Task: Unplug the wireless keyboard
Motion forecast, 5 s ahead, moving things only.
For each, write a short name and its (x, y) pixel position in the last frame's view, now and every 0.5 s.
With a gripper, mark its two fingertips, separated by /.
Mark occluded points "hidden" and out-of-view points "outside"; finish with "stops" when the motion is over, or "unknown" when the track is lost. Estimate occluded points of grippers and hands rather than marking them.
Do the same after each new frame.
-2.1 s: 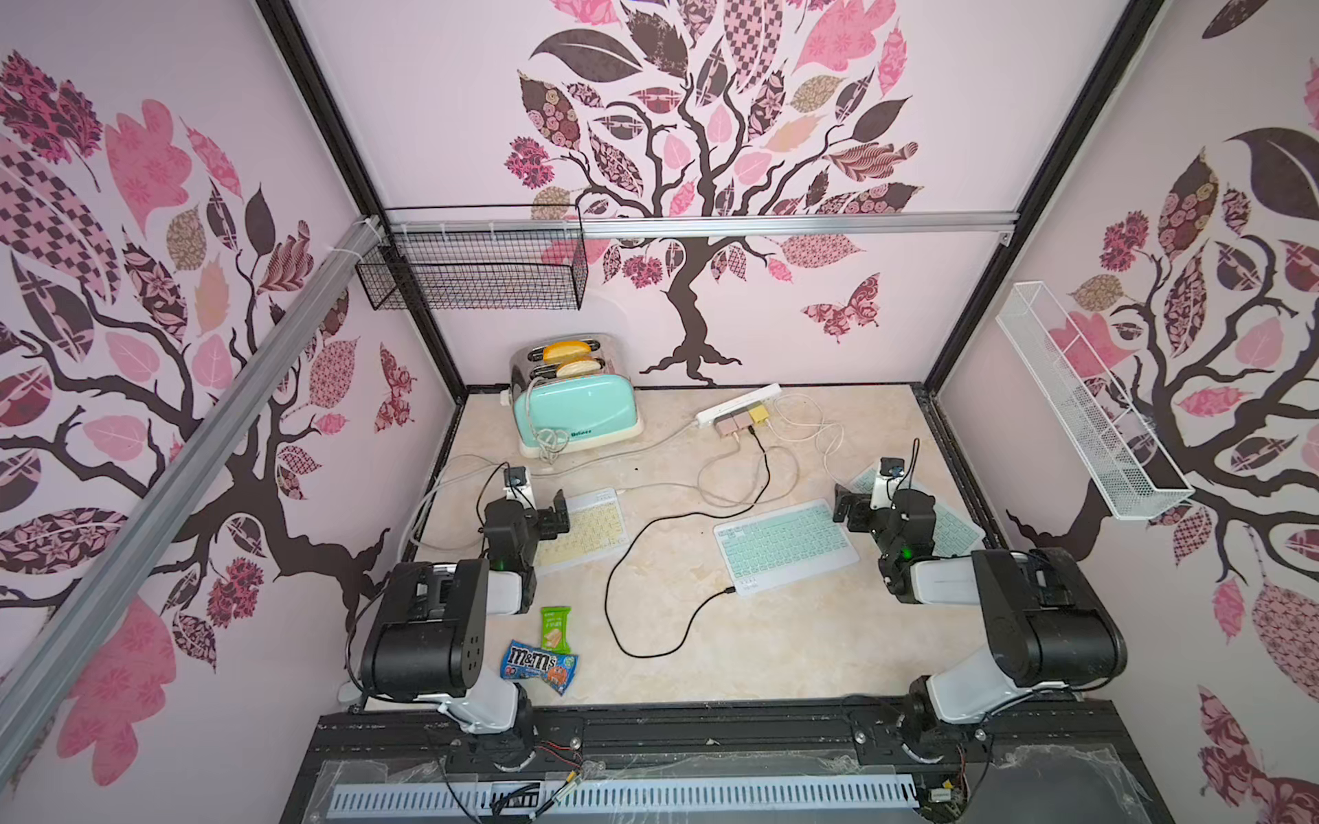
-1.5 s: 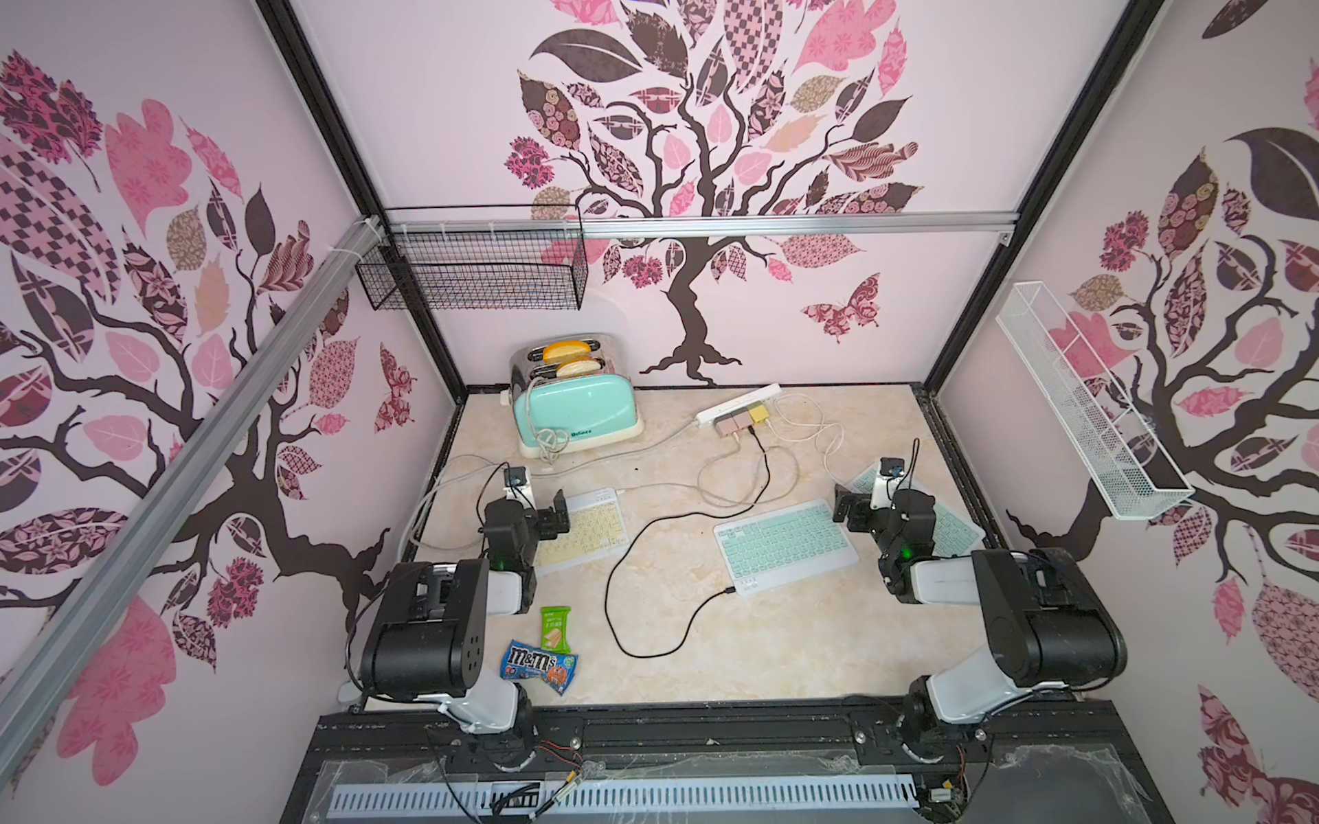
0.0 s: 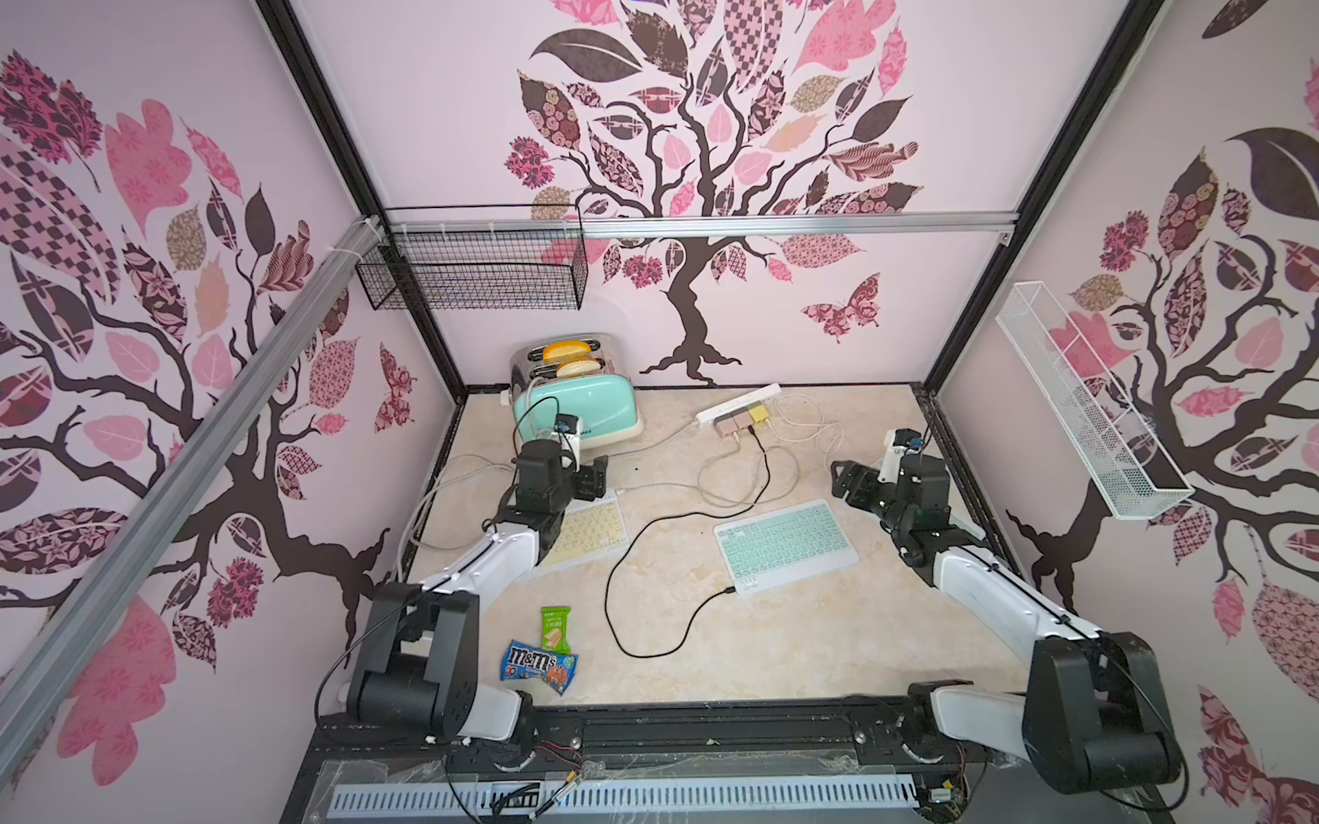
robot's left gripper: (570, 453)/(608, 458) (648, 428)/(677, 444) (681, 423)/(706, 436) (683, 418)/(709, 427) (684, 439)/(702, 444) (683, 443)/(705, 450) (687, 458)/(708, 466) (620, 452)/(643, 461) (594, 451)/(613, 465) (601, 440)/(621, 456) (614, 442)/(629, 457)
robot's right gripper: (832, 465)/(868, 477) (806, 488)/(838, 502) (798, 482)/(828, 497) (794, 479)/(823, 494) (793, 449)/(821, 464) (794, 454)/(822, 469) (789, 465)/(816, 480) (784, 467)/(811, 482) stops

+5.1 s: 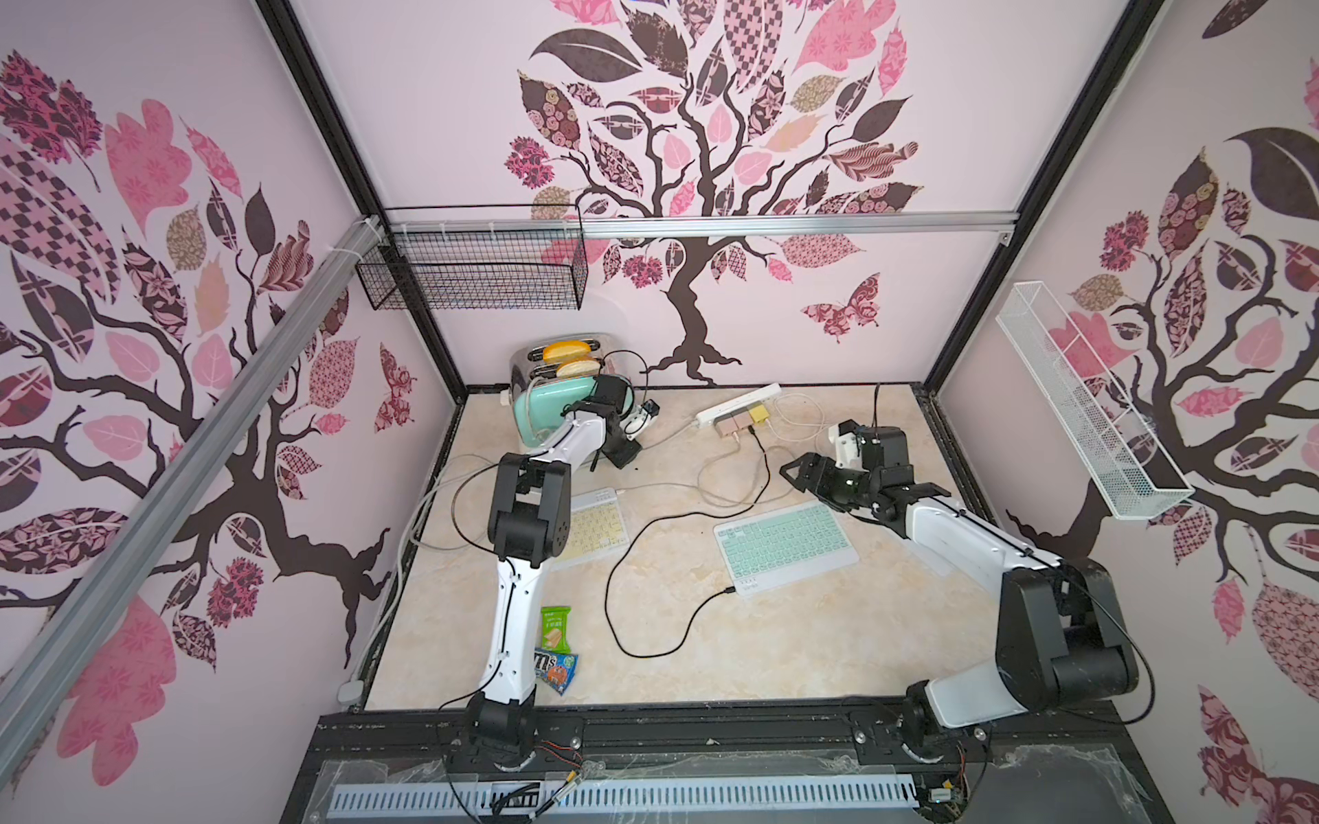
white power strip: (738, 404) (736, 404) (736, 404) (734, 411) (731, 418) (728, 420) (726, 422) stops
robot's left gripper: (617, 445)/(630, 457) (626, 455)/(628, 457) (635, 465)/(637, 468) (650, 460)/(652, 463) (656, 478)/(658, 480) (656, 475)/(659, 478) (656, 471)/(659, 473) (657, 477)/(659, 479) (659, 484)/(661, 486) (661, 484)/(664, 486) (648, 485)/(668, 493)
robot's right gripper: (780, 471)/(806, 485) (782, 465)/(808, 479) (783, 464)/(808, 479) (778, 465)/(800, 487) (724, 461)/(740, 483) (711, 445)/(724, 467) (695, 411)/(709, 431) (684, 449)/(696, 472) (686, 437)/(692, 459) (691, 434)/(694, 450) (696, 443)/(702, 458)

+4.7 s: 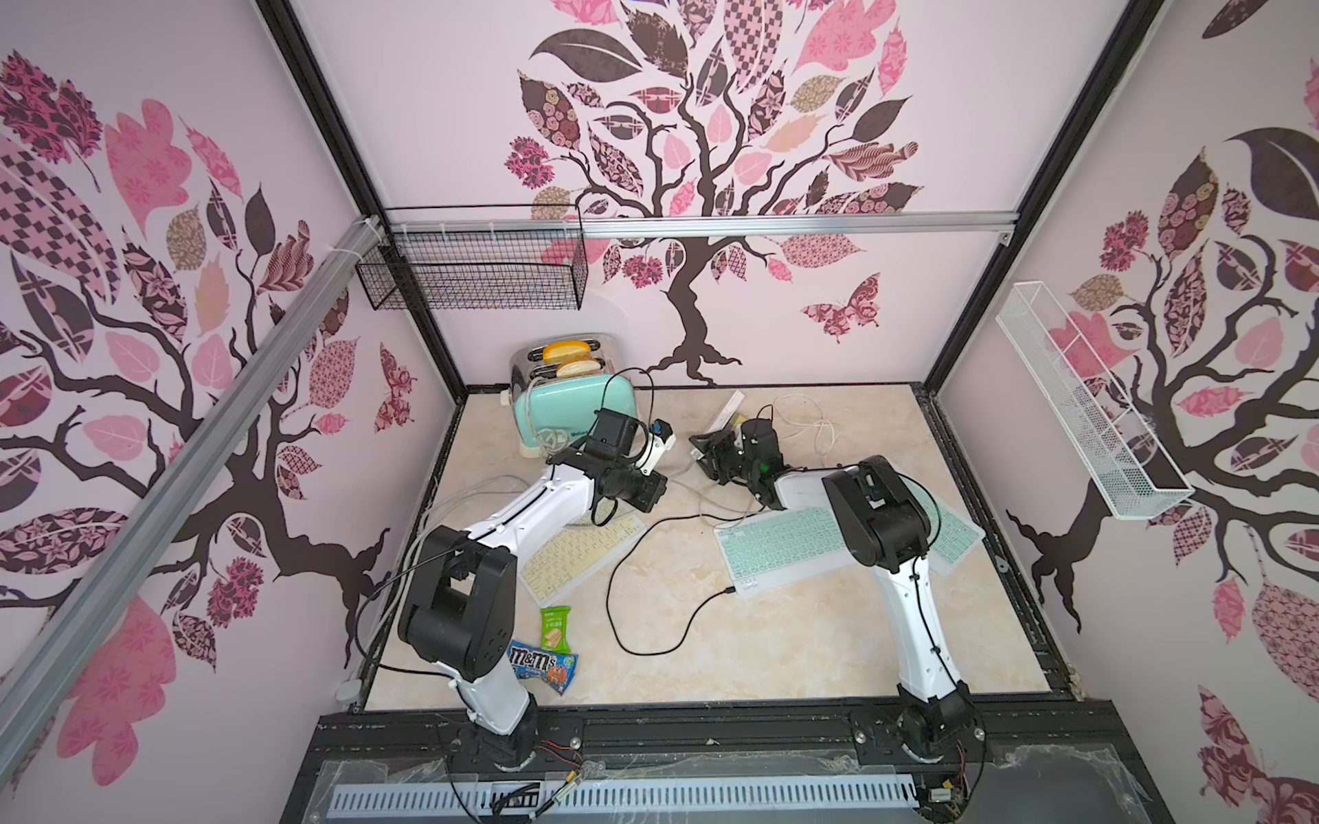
white power strip: (717, 426) (719, 431) (699, 428) (688, 422) (684, 419) (681, 417) (678, 415) (677, 411) stops
robot's left gripper: (660, 488)/(663, 490) (638, 472)/(660, 477) (661, 451)/(682, 450) (667, 437)/(689, 431) (667, 438)/(689, 428) (676, 442)/(688, 434) (674, 440)/(685, 432) (670, 421)/(680, 415) stops
robot's right gripper: (692, 437)/(696, 453) (695, 449)/(702, 463) (683, 460)/(692, 471) (676, 465)/(684, 474) (668, 466)/(677, 474) (665, 466)/(674, 474) (663, 463)/(678, 475) (721, 437)/(733, 451) (710, 433)/(716, 446) (688, 435)/(689, 446) (687, 430)/(686, 436)

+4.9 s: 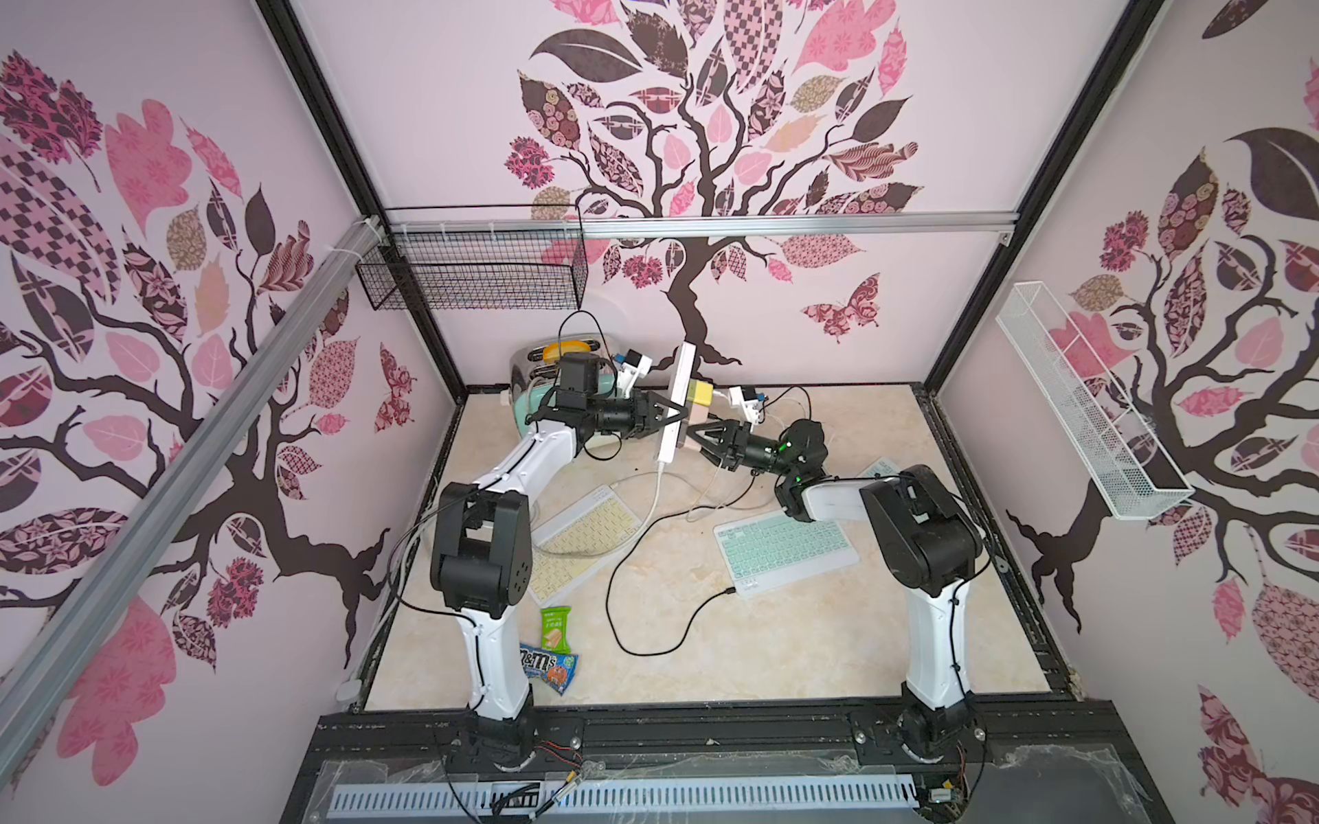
white power strip: (676, 402) (678, 400) (676, 398) (679, 395) (679, 394) (678, 396) (665, 388) (638, 370) (642, 377) (654, 399) (669, 428)
pink charger plug: (697, 416) (699, 414) (697, 414) (699, 410) (701, 408) (701, 408) (710, 417) (719, 430) (734, 394) (749, 391) (753, 420)
robot's left gripper: (678, 417)/(685, 411) (679, 415)/(686, 409) (678, 413)/(685, 408) (679, 404)/(685, 398) (680, 406)/(686, 399) (680, 410)/(685, 403) (679, 410)/(685, 402) (642, 377)/(649, 369) (644, 389)/(652, 382) (646, 402)/(655, 396) (670, 447)/(680, 442)
robot's right gripper: (687, 430)/(685, 437) (687, 429)/(684, 436) (686, 429)/(684, 433) (691, 422)/(689, 425) (695, 422)/(693, 426) (698, 425)/(696, 429) (702, 425)/(701, 429) (710, 435)/(711, 440) (737, 402)/(740, 405) (774, 348)/(778, 350) (758, 419)/(763, 424)

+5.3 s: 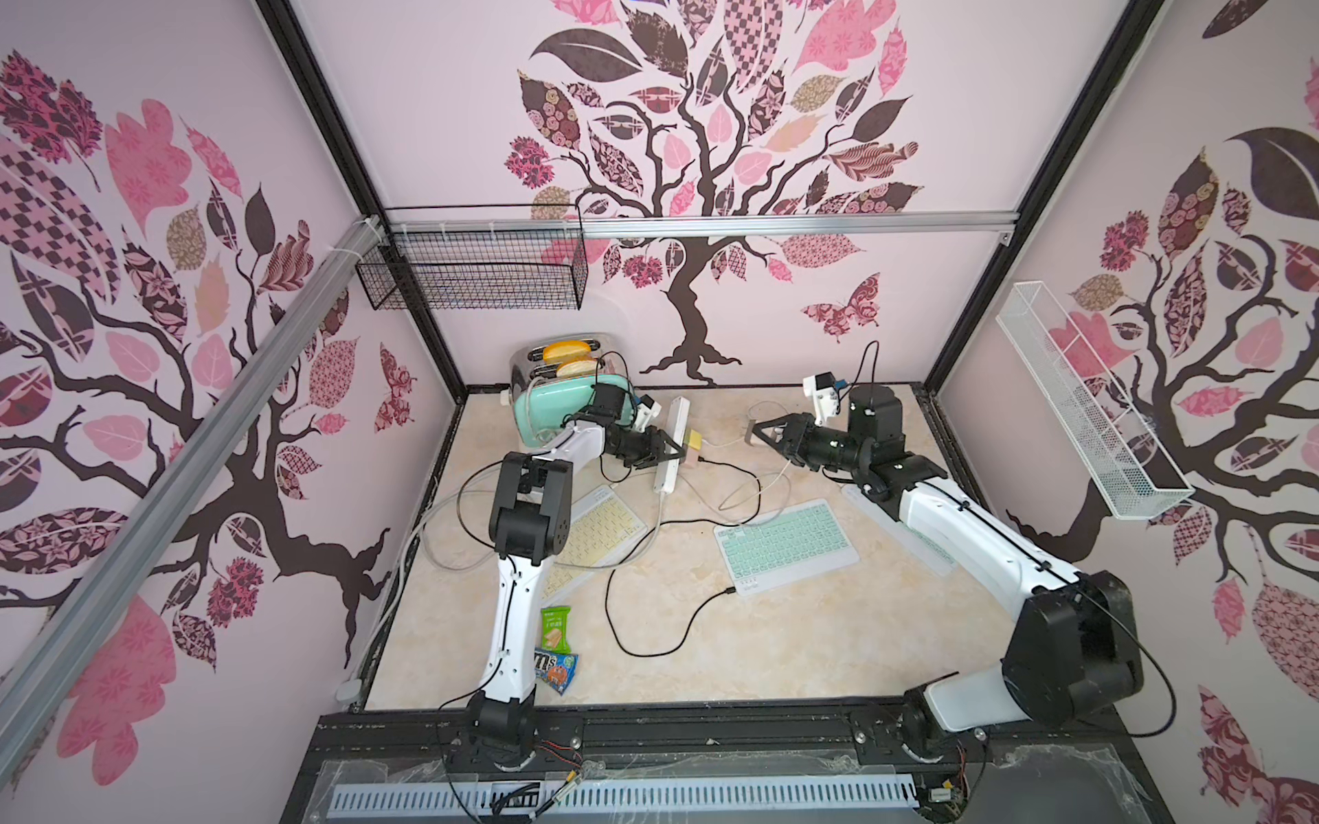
pink charger plug: (750, 433) (746, 443) (746, 447) (746, 455) stops
robot's left gripper: (669, 456)/(680, 452) (662, 450)/(680, 444) (648, 437)/(675, 435) (650, 511)/(674, 525) (651, 522)/(664, 530) (652, 523)/(656, 525) (642, 486)/(645, 488) (665, 508)/(676, 516) (633, 517)/(648, 527) (629, 521)/(643, 533) (624, 520)/(637, 533)
robot's right gripper: (755, 429)/(761, 434) (751, 440)/(757, 446) (751, 443)/(757, 448) (751, 457)/(757, 461) stops

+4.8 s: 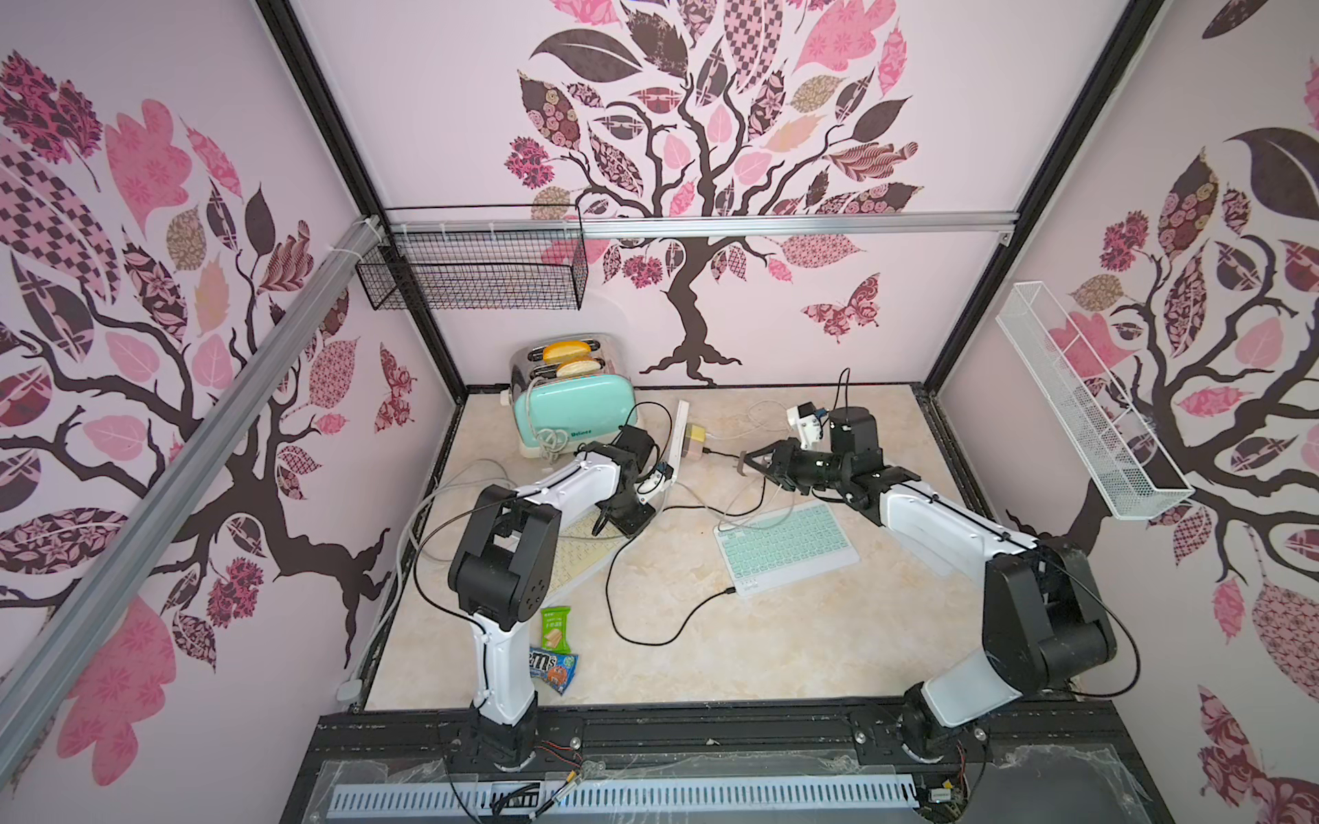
white power strip: (676, 441) (676, 441) (676, 441) (677, 437) (681, 417) (684, 401) stops
pink charger plug: (742, 463) (742, 463) (742, 463) (742, 463) (741, 459) (738, 458) (728, 469) (705, 511) (674, 574) (654, 586) (655, 581)
robot's left gripper: (626, 521)/(638, 532) (617, 525)/(630, 539) (609, 524)/(621, 536) (614, 528)/(621, 537) (617, 507)/(619, 509) (608, 469)/(610, 470) (598, 462)/(614, 475) (598, 444)/(624, 455) (596, 490)/(621, 495) (609, 501)/(649, 519) (646, 532)/(670, 559)
robot's right gripper: (746, 458)/(752, 463) (746, 458)/(752, 463) (746, 458)/(751, 463) (745, 458)/(751, 463) (745, 456)/(751, 462) (740, 447)/(745, 453) (732, 440)/(737, 445) (716, 502)/(722, 506) (672, 588)/(680, 589) (659, 577)/(683, 578) (696, 518)/(721, 521)

